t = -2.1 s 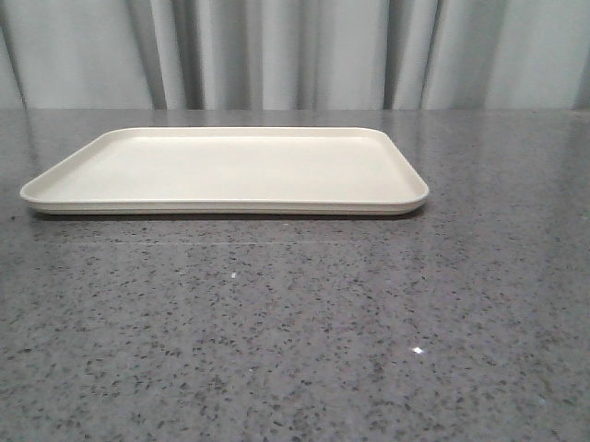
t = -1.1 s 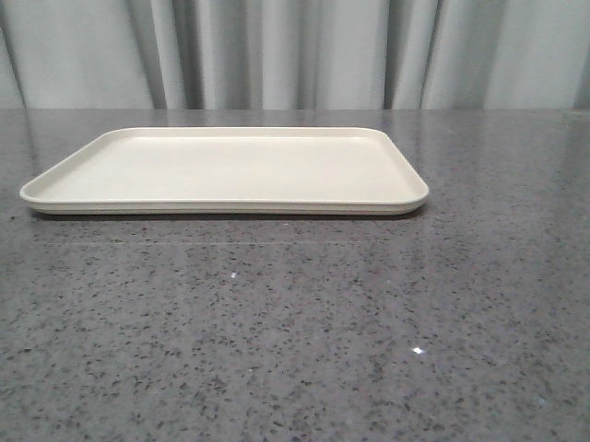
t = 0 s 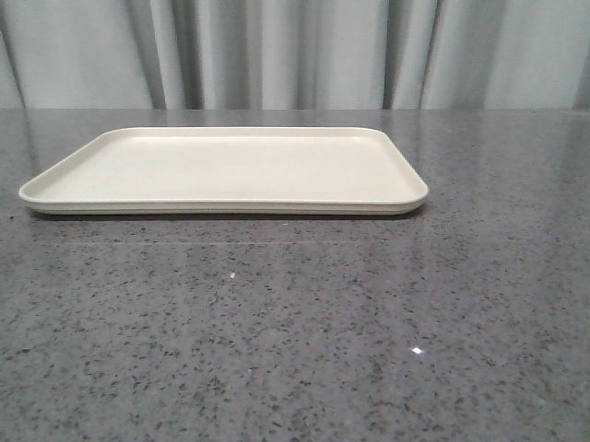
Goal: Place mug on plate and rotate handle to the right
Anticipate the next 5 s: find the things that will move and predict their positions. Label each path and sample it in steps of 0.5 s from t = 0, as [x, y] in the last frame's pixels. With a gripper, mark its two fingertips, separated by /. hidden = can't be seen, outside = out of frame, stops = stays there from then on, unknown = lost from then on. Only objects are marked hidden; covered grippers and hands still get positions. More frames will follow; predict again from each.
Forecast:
white smiley mug with black handle: hidden hidden hidden hidden hidden hidden [182, 29] [210, 87] [223, 111] [230, 123] [229, 127]
left gripper: outside outside outside outside outside outside outside [176, 43]/[161, 46] [190, 69]/[175, 71] [197, 81]/[182, 83] [199, 85]/[181, 88]

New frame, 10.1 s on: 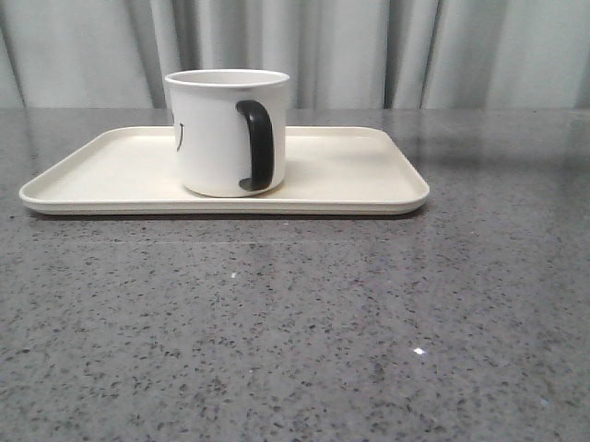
white smiley mug with black handle: [229, 134] [229, 134] [229, 134] [229, 134] [244, 134] [258, 110] [270, 50] [273, 15] [247, 69] [247, 75] [245, 95]
right gripper: outside outside outside [260, 77]/[295, 81] [261, 88]/[286, 89] [262, 94]/[280, 94] outside outside [232, 30]/[249, 26] [230, 36]/[247, 32] [229, 60]/[245, 55]

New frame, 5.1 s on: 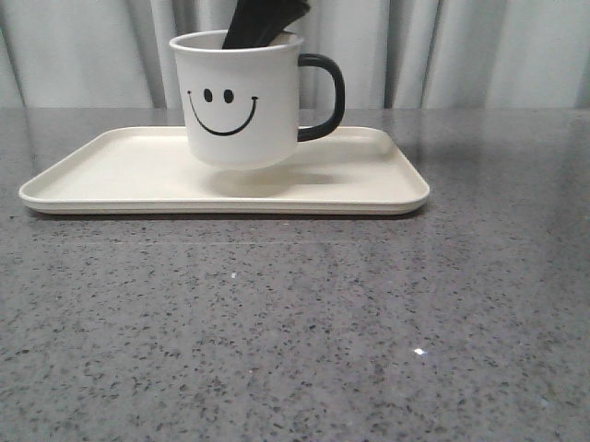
white smiley mug with black handle: [244, 99] [238, 119] [237, 122] [235, 126] [234, 130] [236, 131] [235, 132] stops
right gripper: [229, 64]/[245, 60] [224, 85]/[241, 79] [223, 88]/[239, 83] [222, 92]/[238, 87] [220, 96]/[237, 90] [221, 97]/[238, 92] [221, 98]/[239, 92] [217, 82]/[237, 77] [208, 26]/[224, 22] outside outside

